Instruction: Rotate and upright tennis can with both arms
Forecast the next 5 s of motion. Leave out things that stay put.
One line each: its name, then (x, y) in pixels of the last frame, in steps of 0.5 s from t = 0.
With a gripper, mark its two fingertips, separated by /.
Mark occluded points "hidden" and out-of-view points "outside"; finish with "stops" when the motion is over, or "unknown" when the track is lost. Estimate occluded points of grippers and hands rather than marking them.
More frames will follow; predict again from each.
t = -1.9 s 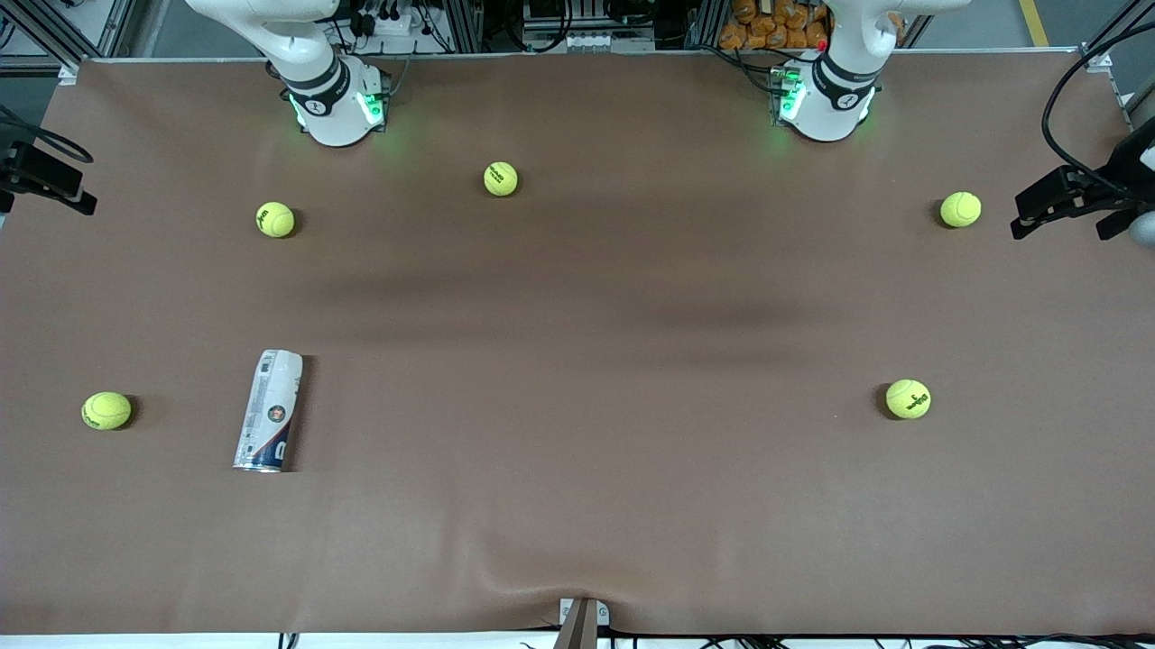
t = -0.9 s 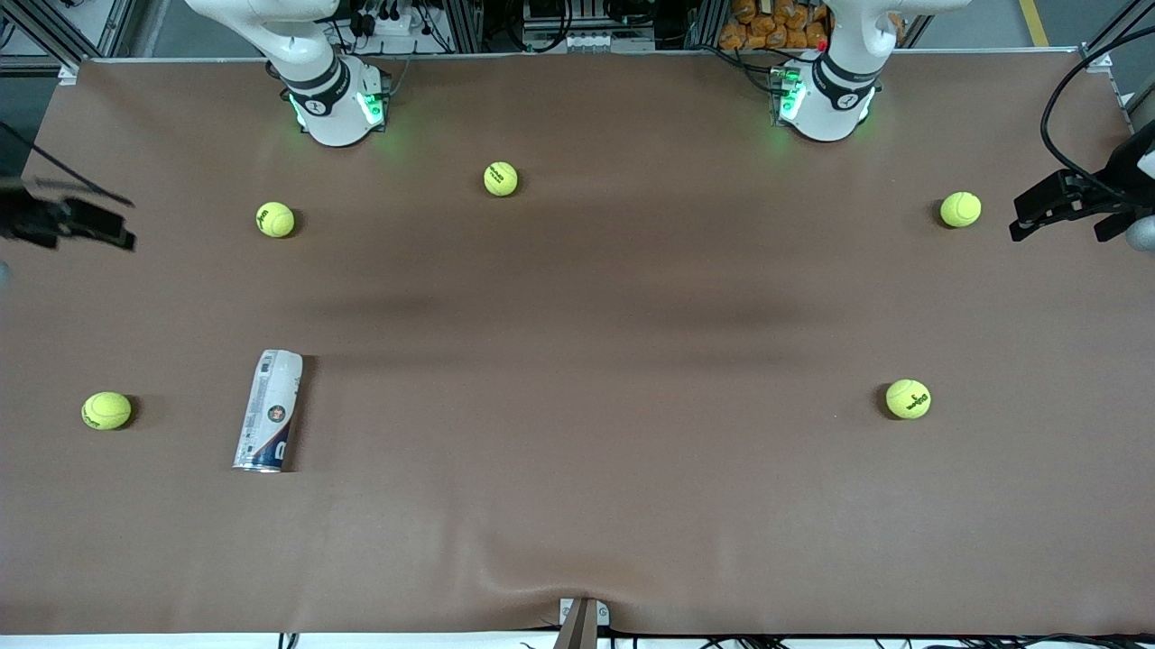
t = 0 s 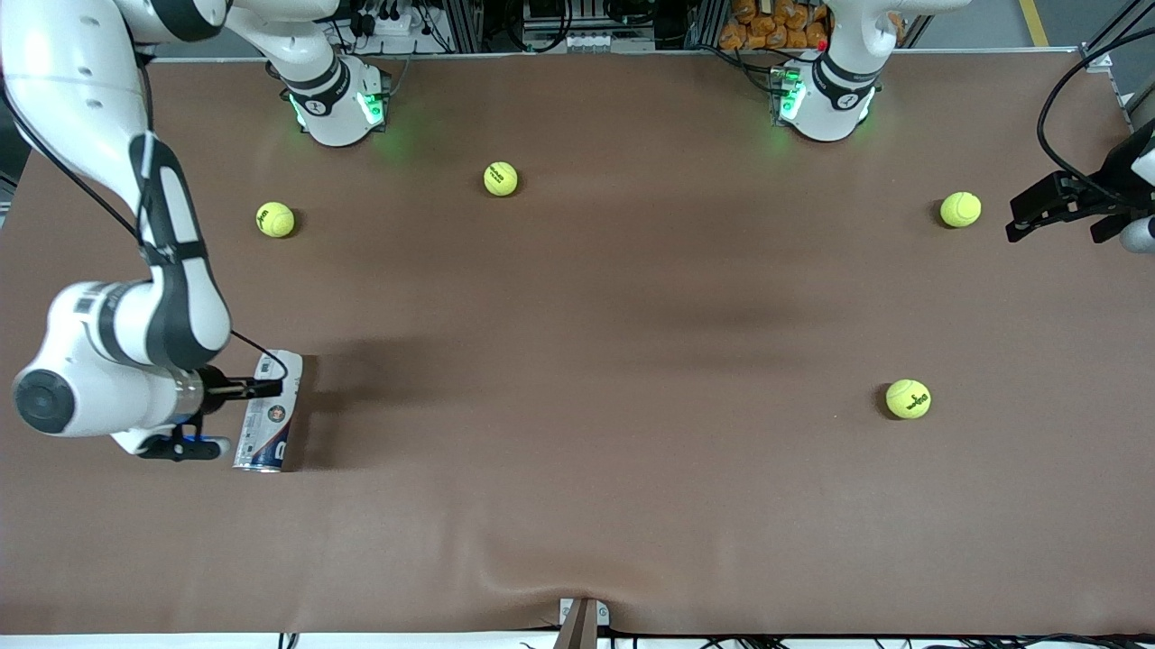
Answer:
tennis ball can: (269, 411) (271, 410) (272, 409) (272, 412) (287, 428) (404, 404) (552, 352) (569, 336) (562, 345) stops
robot's left gripper: (1012, 236)/(1091, 236) (1010, 237)/(1088, 236) (1008, 238)/(1086, 237) (1006, 238)/(1084, 238) (1005, 238)/(1083, 238) (1003, 238)/(1081, 238) (1002, 238)/(1080, 238) (1001, 239)/(1078, 239) (998, 241)/(1075, 242) (996, 241)/(1073, 242) (983, 243)/(1057, 245)
robot's right gripper: (226, 385)/(275, 386) (246, 396)/(293, 394) (255, 400)/(301, 396) (258, 403)/(298, 397) (264, 428)/(295, 415) (377, 427)/(398, 397) (533, 375)/(540, 339) (566, 354)/(562, 321) (552, 369)/(549, 333) (548, 371)/(548, 331) (552, 367)/(551, 323)

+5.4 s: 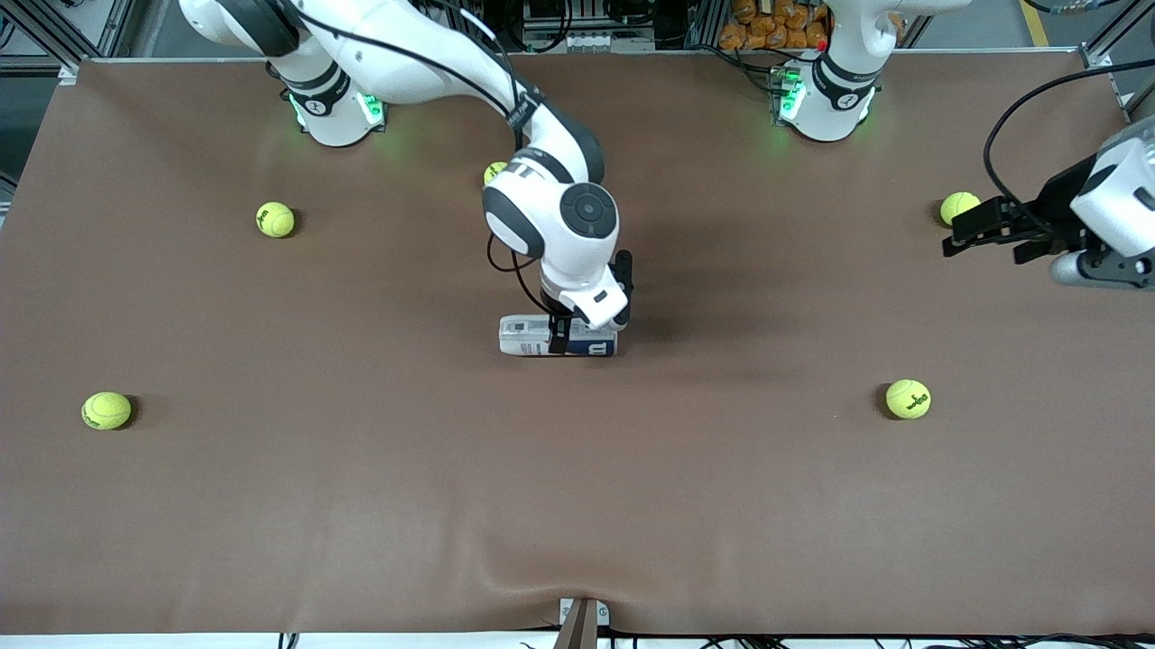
robot's left gripper: (947, 251)/(1012, 256) (887, 269)/(939, 278) (790, 287)/(827, 299) (723, 320)/(742, 334) (679, 334)/(692, 348) (645, 339)/(655, 350) (614, 338)/(626, 347) (604, 333)/(616, 342) (597, 329)/(603, 334) (596, 331)/(597, 331) (580, 319)/(581, 319)
robot's right gripper: (553, 345)/(557, 299) (434, 387)/(465, 339) (257, 387)/(310, 349) (90, 292)/(162, 275) (51, 227)/(124, 232) (1, 188)/(74, 198) (3, 187)/(76, 197) outside/(73, 189) outside/(70, 192) outside/(63, 191) outside/(74, 191)

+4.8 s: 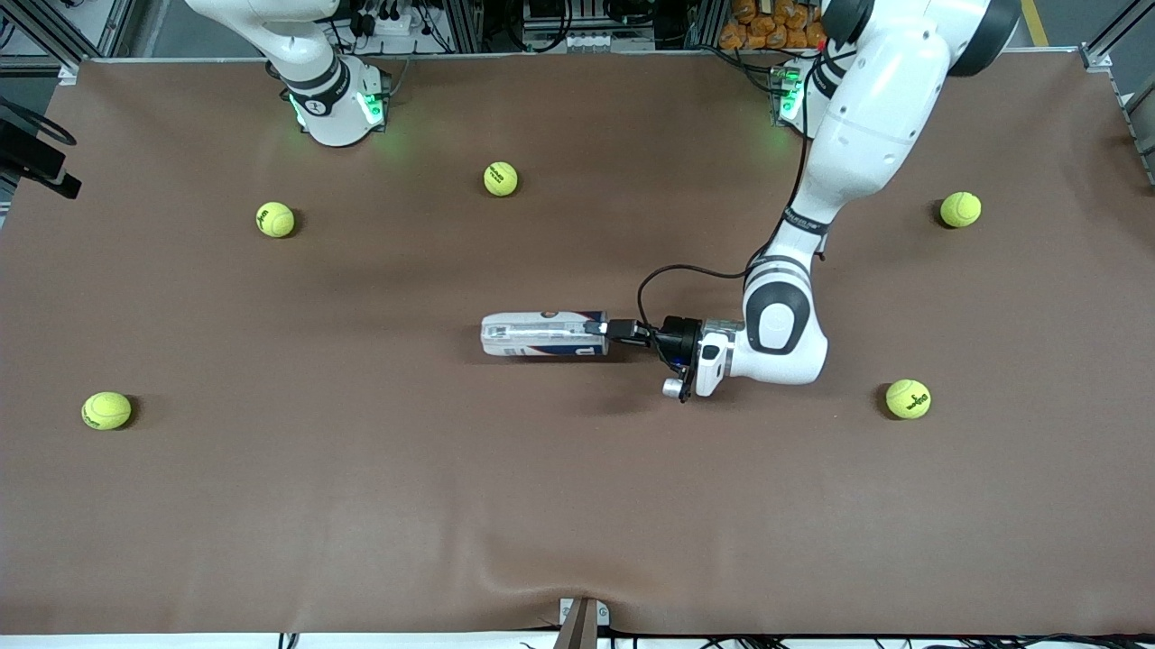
tennis ball can: (545, 334) (557, 312) (566, 307) (575, 302) (580, 297) stops
robot's left gripper: (586, 327)/(586, 327) (590, 307)/(591, 307) (567, 285)/(569, 284) (564, 280)/(566, 279) (562, 274)/(564, 273) (565, 278)/(567, 277) (561, 282)/(573, 278) (543, 286)/(583, 273) (533, 277)/(589, 261) (623, 308)/(686, 292) (693, 344)/(756, 326)
robot's right gripper: outside/(74, 191) outside/(75, 191) outside/(75, 191) outside/(76, 191) outside/(76, 191) (13, 198)/(89, 205) stops

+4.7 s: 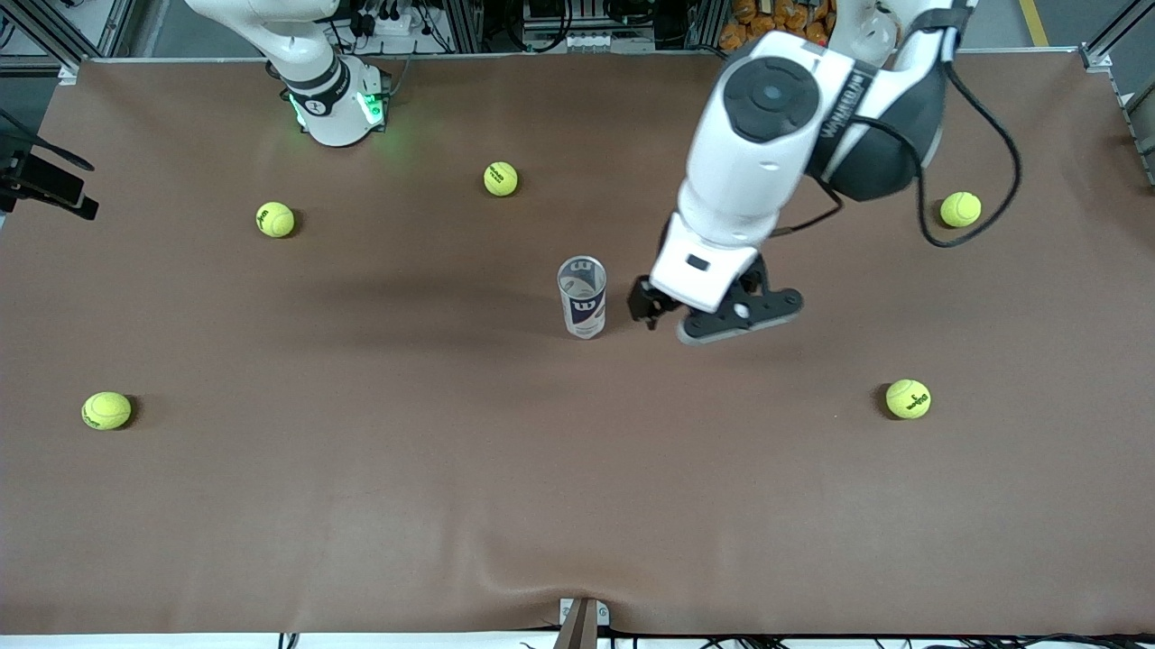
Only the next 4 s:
robot's left gripper: (653, 324)/(717, 308) (719, 354)/(781, 337) (854, 322)/(924, 306) (909, 295)/(982, 281) (932, 235)/(1006, 220) (967, 252)/(1041, 238) (977, 268)/(1052, 254) (984, 264)/(1064, 260) (983, 265)/(1063, 261)

